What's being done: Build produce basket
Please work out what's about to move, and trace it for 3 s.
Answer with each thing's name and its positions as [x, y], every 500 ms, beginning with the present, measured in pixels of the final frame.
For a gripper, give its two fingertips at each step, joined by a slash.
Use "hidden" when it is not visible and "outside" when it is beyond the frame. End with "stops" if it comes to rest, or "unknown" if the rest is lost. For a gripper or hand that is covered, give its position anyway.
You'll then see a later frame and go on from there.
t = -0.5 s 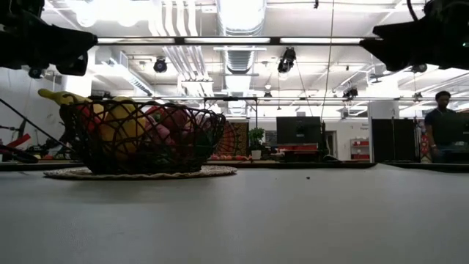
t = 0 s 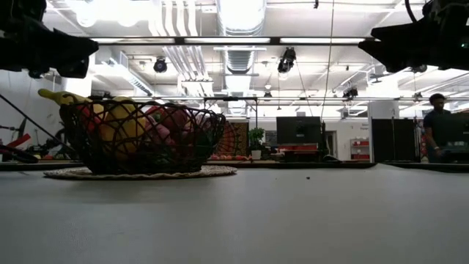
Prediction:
robot's left gripper: [96, 55]/[95, 54] [96, 61]/[95, 61] [97, 65]/[95, 65] [97, 65]/[95, 65] [97, 67]/[95, 66] stops

